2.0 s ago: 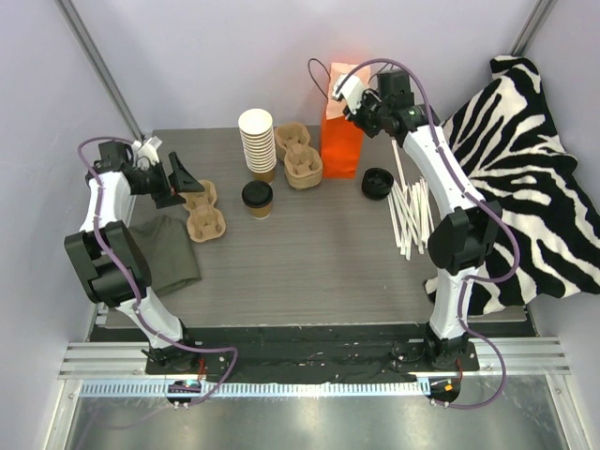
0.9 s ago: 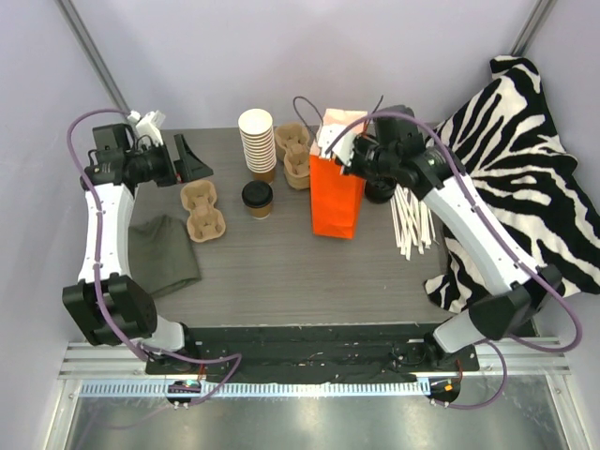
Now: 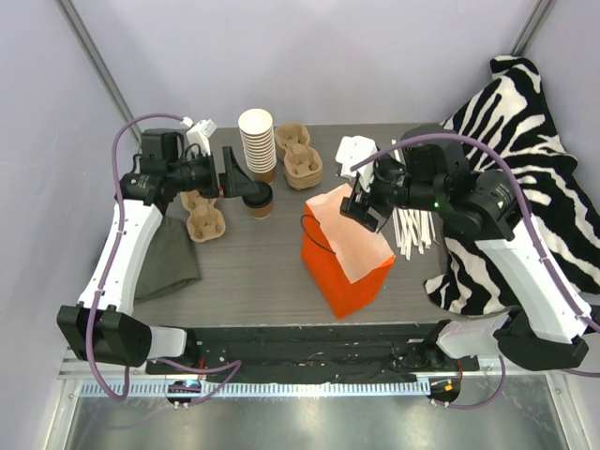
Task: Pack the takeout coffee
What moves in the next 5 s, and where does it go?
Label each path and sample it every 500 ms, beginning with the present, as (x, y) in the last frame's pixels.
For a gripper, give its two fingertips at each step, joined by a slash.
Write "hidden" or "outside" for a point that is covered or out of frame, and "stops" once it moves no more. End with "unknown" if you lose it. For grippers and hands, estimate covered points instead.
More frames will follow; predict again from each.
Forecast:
orange paper bag: (346, 251) (346, 254) (346, 254) (336, 234) (326, 234) (329, 240) (319, 236) stops
brown pulp cup carrier: (202, 211) (202, 211) (202, 211) (202, 211) (202, 211) (202, 211) (202, 211) (204, 214) (203, 218) (206, 224) (221, 217)
robot's left gripper: (236, 188)/(258, 187) (235, 199)/(257, 199) (224, 203)/(245, 202) (200, 171)/(224, 175) (183, 168)/(207, 180) (182, 173)/(200, 189) (183, 180)/(196, 196) (190, 189)/(196, 196) (193, 190)/(193, 191) (190, 189)/(190, 190) (199, 192)/(200, 192)
robot's right gripper: (342, 210)/(354, 175) (334, 201)/(336, 165) (330, 193)/(330, 191) (341, 170)/(341, 170) (347, 190)/(348, 189) (346, 192)/(346, 192) (342, 194)/(342, 194) (339, 195)/(339, 195) (339, 195)/(339, 195) (339, 200)/(340, 200) (335, 200)/(336, 200)

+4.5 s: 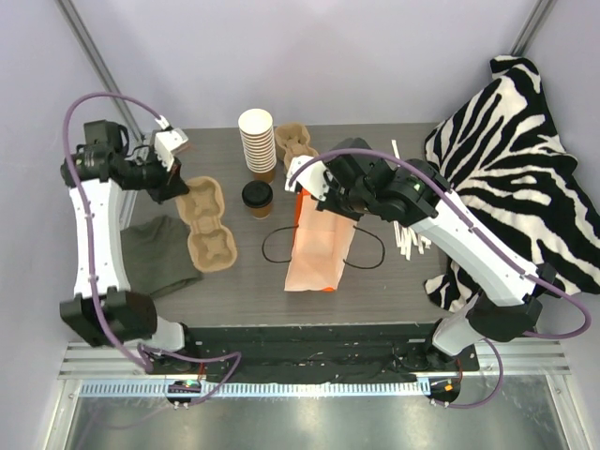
orange paper bag: (320, 238) (321, 235) (323, 229) (328, 207) (318, 210) (316, 217) (309, 227) (303, 236) (297, 239) (294, 252) (293, 257)
brown pulp cup carrier: (206, 224) (222, 216) (241, 208) (270, 195) (267, 162) (315, 218) (316, 218) (315, 227) (306, 240) (299, 256) (295, 260)
robot's left gripper: (190, 189)/(190, 189) (199, 190)/(199, 190) (200, 163)/(201, 164) (241, 154)/(242, 154) (232, 120)/(232, 121) (311, 201)/(311, 201) (304, 191)/(304, 192) (304, 204)/(304, 205) (298, 218)/(298, 219) (294, 237)/(294, 238) (299, 227)/(299, 227)
robot's right gripper: (339, 200)/(339, 200) (335, 200)/(335, 200) (329, 196)/(329, 195) (332, 178)/(332, 177) (330, 179)/(330, 179) (328, 182)/(328, 181) (327, 193)/(327, 192) (325, 203)/(325, 203) (322, 216)/(322, 216) (319, 223)/(319, 223) (316, 229)/(316, 229)

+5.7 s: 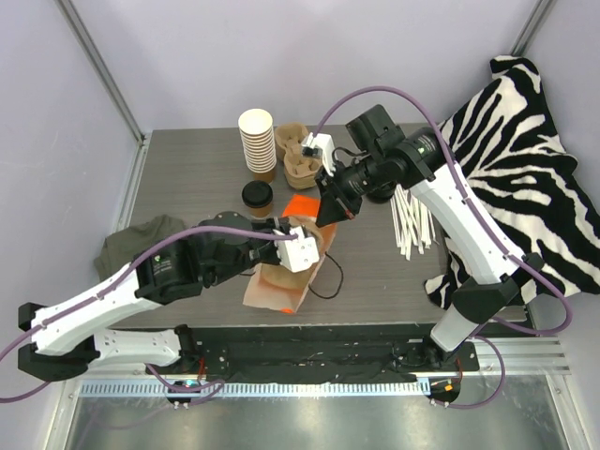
orange paper bag: (290, 254) (293, 251) (293, 249) (293, 247) (293, 247) (294, 246) (294, 246) (296, 246) (299, 246) (299, 237) (294, 240)
brown pulp cup carrier: (292, 255) (266, 190) (204, 153) (208, 211) (222, 248) (224, 250) (226, 244) (215, 213) (194, 161) (216, 141) (252, 166)
robot's left gripper: (289, 222)/(290, 223) (248, 154)/(248, 155) (162, 131)/(162, 131) (188, 220)/(189, 220) (196, 230)/(198, 230) (189, 219)/(204, 224) (200, 231)/(203, 233) (189, 203)/(189, 204) (150, 141)/(150, 141) (169, 122)/(169, 123) (207, 134)/(207, 134)
robot's right gripper: (318, 223)/(318, 223) (321, 224)/(321, 224) (322, 224)/(322, 224) (323, 223)/(323, 223) (322, 223)/(322, 222) (322, 223)/(322, 222) (321, 222)/(321, 222) (324, 225)/(325, 224) (330, 228)/(331, 228) (329, 219)/(329, 219) (324, 205)/(324, 204)

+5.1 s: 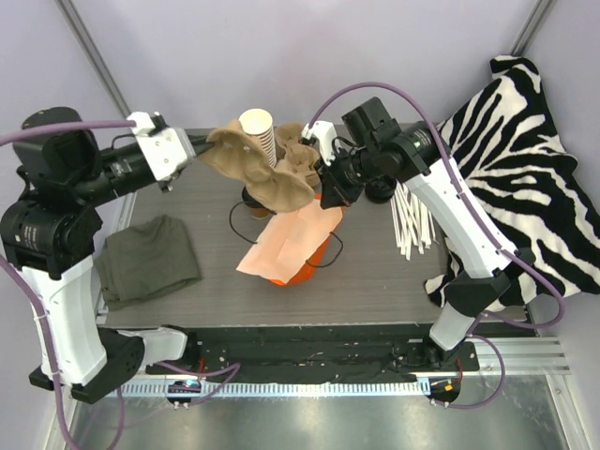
orange paper bag: (293, 240) (293, 236) (292, 237) (293, 250) (292, 264) (286, 259) (280, 267) (280, 273) stops
brown pulp cup carrier: (256, 169) (278, 212) (281, 240) (285, 264) (289, 270) (285, 263) (282, 267) (285, 271) (283, 274) (283, 276) (284, 271)
robot's left gripper: (216, 141)/(216, 141) (256, 189)/(256, 189) (281, 229)/(281, 229) (298, 237)/(298, 237) (291, 239)/(291, 239) (285, 230)/(285, 230) (287, 232)/(287, 232) (293, 236)/(291, 243) (294, 228)/(289, 247) (294, 235)/(290, 251) (293, 243)/(293, 243)
robot's right gripper: (323, 205)/(323, 205) (321, 205)/(321, 205) (313, 205)/(313, 204) (304, 213)/(304, 212) (299, 230)/(299, 229) (302, 224)/(302, 224) stops

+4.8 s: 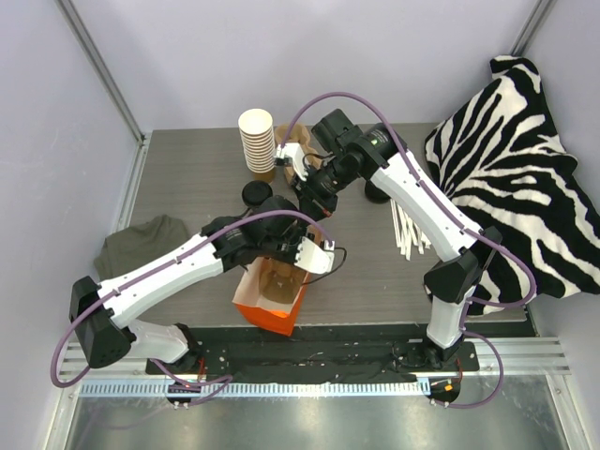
orange paper bag: (278, 278) (280, 276) (276, 280) (276, 285) (278, 281) (283, 279) (283, 278) (284, 278) (281, 274) (303, 289) (317, 293)
brown pulp cup carrier: (282, 276) (287, 265) (282, 266) (284, 267) (287, 269) (292, 270) (286, 281) (285, 284) (281, 290) (304, 298) (321, 298)
robot's left gripper: (295, 238)/(294, 244) (295, 235)/(295, 235) (290, 250)/(290, 250) (292, 241)/(292, 241) (295, 247)/(295, 247) (300, 239)/(300, 240) (293, 262)/(293, 262) (293, 266)/(290, 274) (294, 248)/(287, 275) (279, 223)/(275, 264) (258, 195)/(271, 236)
robot's right gripper: (301, 225)/(301, 224) (301, 224)/(301, 224) (300, 226)/(300, 225) (300, 226)/(300, 226) (299, 228)/(299, 227) (298, 229)/(299, 228) (300, 229)/(300, 228) (302, 226)/(303, 226) (295, 222)/(295, 221) (302, 231)/(302, 231) (325, 233)/(326, 232)

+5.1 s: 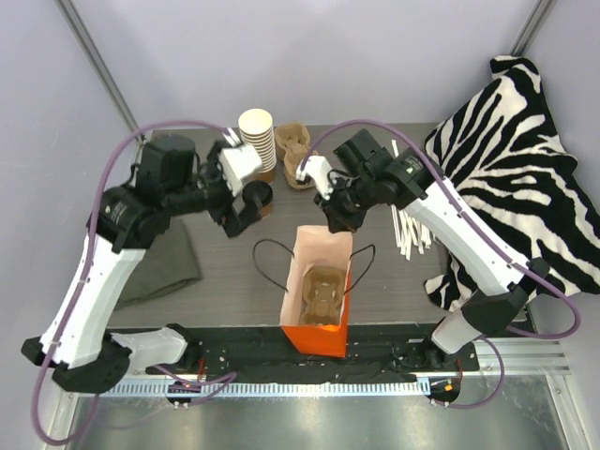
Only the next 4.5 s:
orange paper bag: (318, 292) (346, 276) stops
brown pulp cup carrier: (322, 297) (338, 281) stops
robot's left gripper: (243, 180)/(263, 216) (222, 183)/(250, 195) (225, 194)/(253, 197) (245, 188)/(272, 198) (247, 183)/(274, 194) (249, 183)/(275, 195) (247, 184)/(273, 195) (244, 181)/(272, 191) (245, 187)/(273, 195) (244, 188)/(272, 196)
robot's right gripper: (333, 228)/(333, 227) (347, 223)/(354, 213) (341, 221)/(354, 199) (340, 223)/(351, 202) (342, 230)/(352, 210) stops

